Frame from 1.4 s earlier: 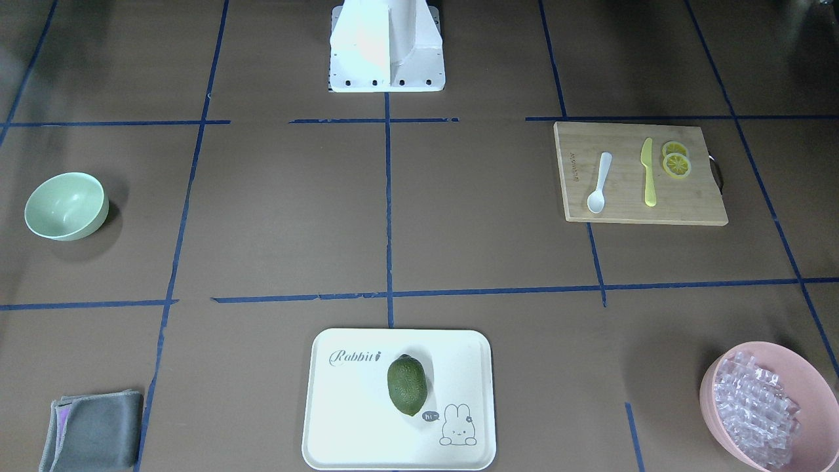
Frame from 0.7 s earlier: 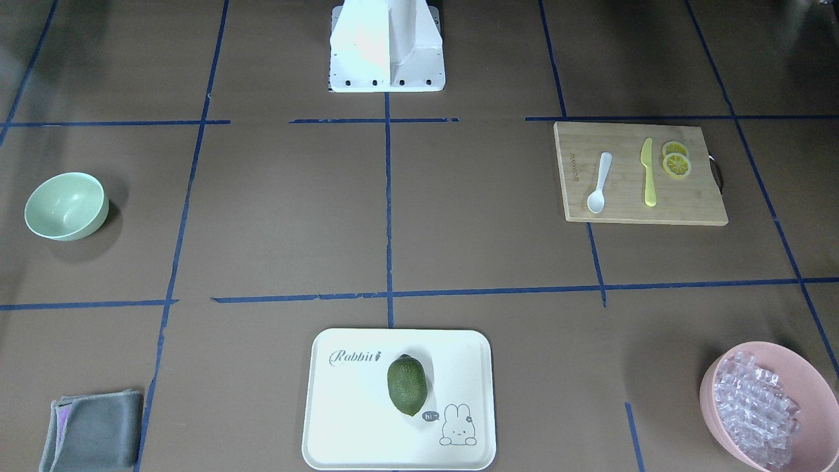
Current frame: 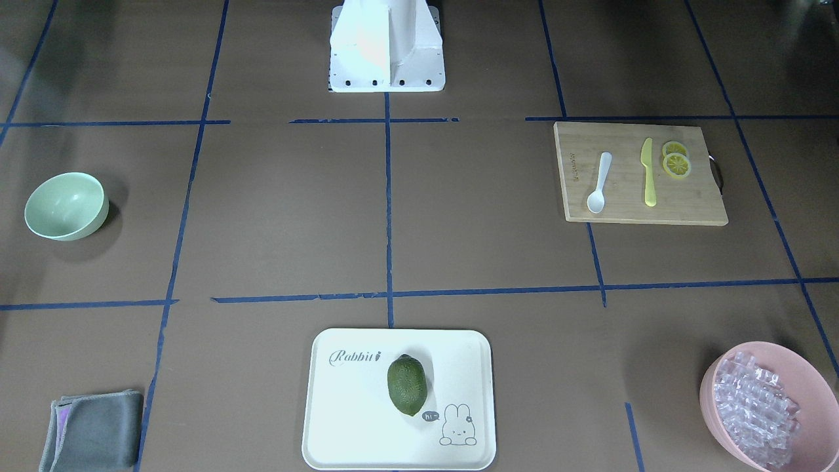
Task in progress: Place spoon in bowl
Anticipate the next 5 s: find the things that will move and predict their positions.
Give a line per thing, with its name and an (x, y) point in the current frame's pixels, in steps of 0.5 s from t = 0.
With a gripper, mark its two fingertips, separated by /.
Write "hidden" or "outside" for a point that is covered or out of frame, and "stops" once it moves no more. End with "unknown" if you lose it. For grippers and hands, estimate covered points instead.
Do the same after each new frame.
mint green bowl: (67, 206) (67, 206) (67, 206) (93, 203) (147, 197) (292, 192) (363, 198) (381, 207) stops
robot's left gripper: outside outside outside outside/(836, 143) outside/(835, 143) outside/(835, 143) outside/(836, 148) outside/(834, 149) outside/(827, 147) (783, 180)/(739, 161) (678, 196)/(636, 176)
robot's right gripper: outside (15, 193)/outside (56, 217)/(10, 223) (62, 223)/(44, 225) (107, 207)/(105, 207) (280, 188)/(278, 188) (349, 199)/(347, 199) (357, 205)/(355, 204) (365, 202)/(355, 200) (350, 187)/(312, 183) (254, 188)/(214, 183)

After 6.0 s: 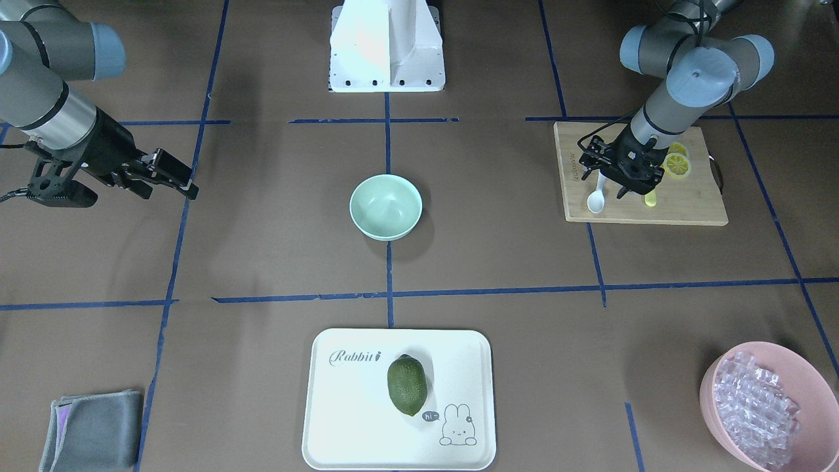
white plastic spoon: (599, 185) (587, 185) (576, 185) (549, 186) (458, 189) (387, 192) stops
robot's left gripper: (619, 196)/(586, 179) (611, 194)/(589, 182) (602, 189)/(596, 186) (549, 190)/(543, 187) (437, 182)/(430, 179) (392, 194)/(385, 192) (390, 196)/(383, 194) (409, 200)/(378, 191) (538, 201)/(493, 188) (734, 209)/(683, 191) outside/(835, 178)
robot's right gripper: (195, 194)/(153, 195) (192, 198)/(149, 198) (190, 199)/(148, 199) (185, 196)/(142, 196) (163, 201)/(120, 199) (146, 207)/(103, 202) (145, 206)/(103, 201) (141, 206)/(99, 201) (51, 204)/(3, 204) outside outside

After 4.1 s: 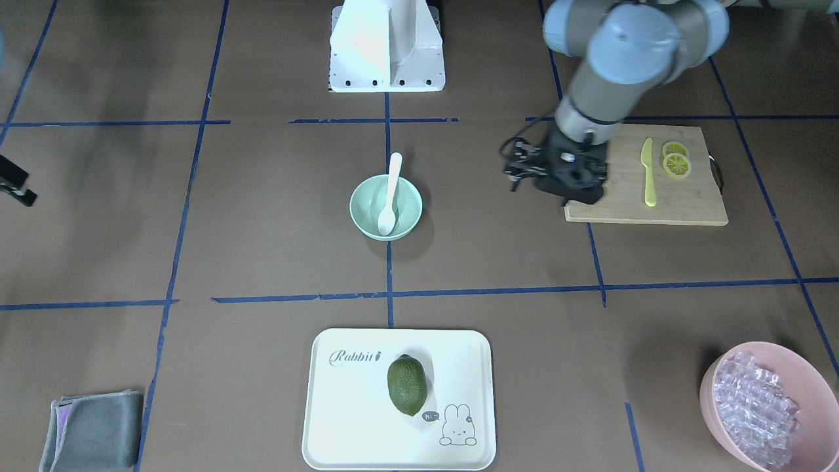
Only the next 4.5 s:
robot's left gripper: (560, 202)/(514, 188) (761, 208)/(708, 190) outside outside outside outside outside outside outside outside
robot's right gripper: (34, 203)/outside outside outside outside outside outside outside stops

